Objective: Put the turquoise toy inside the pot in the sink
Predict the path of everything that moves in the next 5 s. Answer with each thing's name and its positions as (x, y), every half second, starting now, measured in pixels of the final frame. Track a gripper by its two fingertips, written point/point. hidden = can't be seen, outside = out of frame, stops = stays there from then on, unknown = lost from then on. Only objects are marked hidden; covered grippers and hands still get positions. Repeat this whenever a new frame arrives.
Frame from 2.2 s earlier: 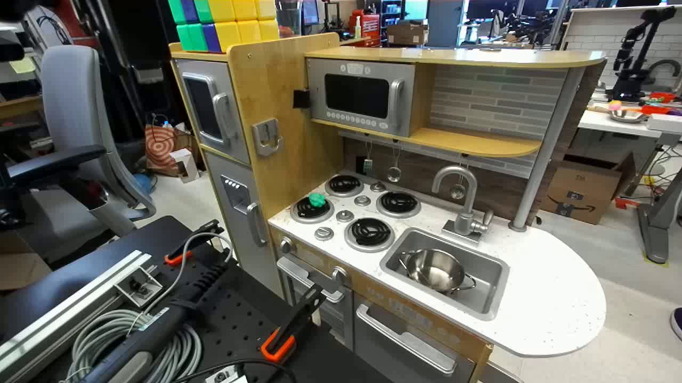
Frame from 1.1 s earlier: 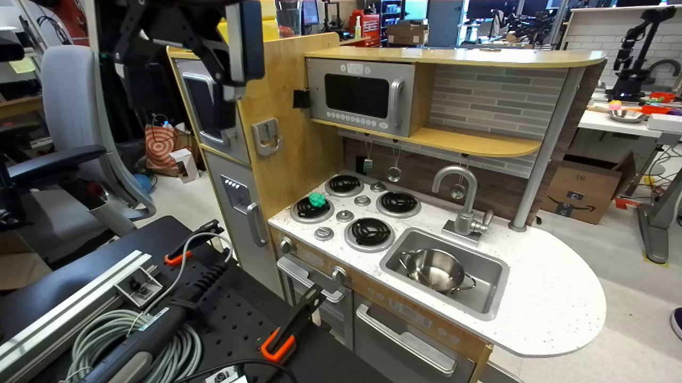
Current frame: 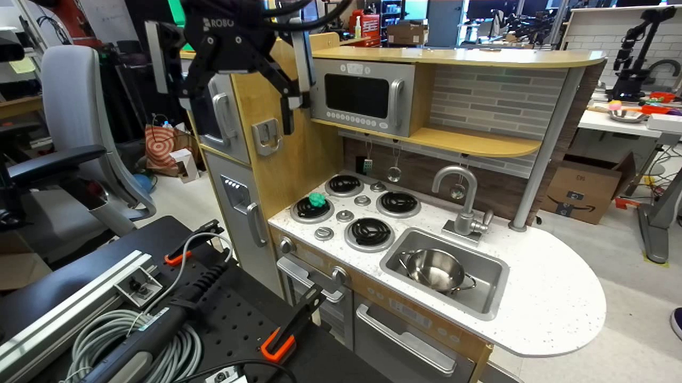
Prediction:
gripper: (288, 133)/(211, 134) (311, 97)/(255, 112) (309, 93)/(260, 103) (326, 83)/(279, 94) (357, 126)/(316, 139) (333, 127)/(297, 139) (321, 125)/(285, 137) (310, 142)/(277, 156) (321, 163)/(293, 180) (329, 172)/(301, 185) (334, 179)/(305, 188)

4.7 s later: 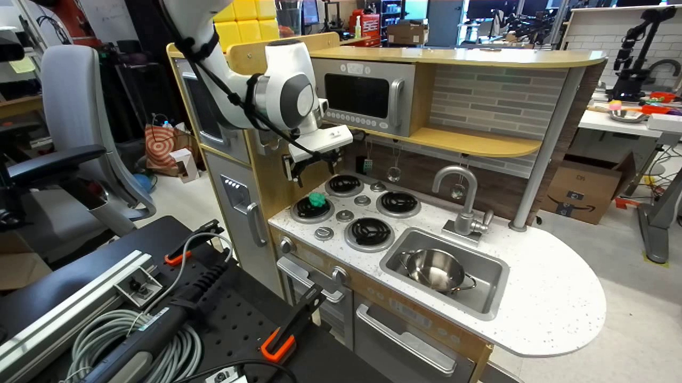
turquoise toy: (317, 199) (317, 199) (317, 199) (317, 199) (317, 200) (325, 197) (340, 205) (358, 224) hidden hidden (433, 246)
gripper: (331, 173)/(303, 185) (335, 181)/(306, 190) (333, 189)/(306, 198) (334, 198)/(313, 206) (328, 204)/(321, 206) (327, 203)/(324, 204) (345, 210)/(340, 211) (370, 237)/(365, 236) (423, 254)/(418, 252) (468, 251)/(463, 248) (443, 250)/(439, 248)

